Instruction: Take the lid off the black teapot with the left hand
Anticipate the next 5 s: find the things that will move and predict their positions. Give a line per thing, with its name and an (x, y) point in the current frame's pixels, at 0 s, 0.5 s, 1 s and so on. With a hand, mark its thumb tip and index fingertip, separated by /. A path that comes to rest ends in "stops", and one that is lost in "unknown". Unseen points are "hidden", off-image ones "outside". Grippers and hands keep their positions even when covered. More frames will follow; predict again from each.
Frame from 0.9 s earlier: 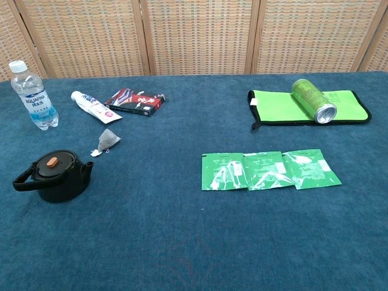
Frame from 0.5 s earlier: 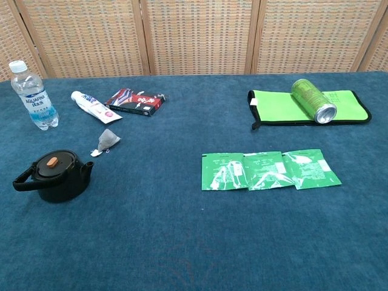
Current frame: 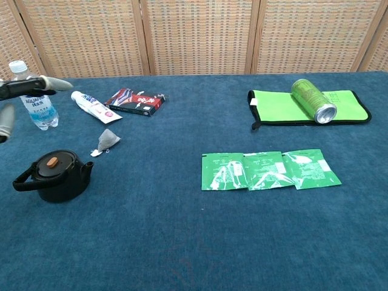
black teapot: (58, 176) (58, 176) (58, 176) (51, 175) (32, 167) (22, 163) stops
black teapot lid with wooden knob: (54, 164) (54, 164) (54, 164) (46, 163) (25, 154) (15, 150) stops
left robot hand: (10, 105)/(72, 86) (62, 148)/(123, 131) (71, 171)/(130, 154) (39, 184)/(100, 168) (11, 173)/(57, 157) (0, 144)/(20, 115) (0, 137)/(6, 107) (0, 148)/(16, 139) (0, 147)/(7, 138) (3, 149)/(13, 141) (7, 150)/(16, 143)

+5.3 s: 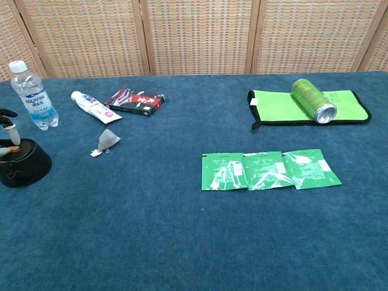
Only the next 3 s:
black teapot lid with wooden knob: (15, 150) (15, 150) (15, 150) (14, 145) (22, 133) (60, 144) (82, 170)
left robot hand: (9, 150)/(18, 144) (9, 150)/(18, 144) (10, 150)/(18, 145) (10, 143)/(16, 138) (18, 130)/(23, 125) (57, 141)/(61, 136) (73, 156)/(85, 125)

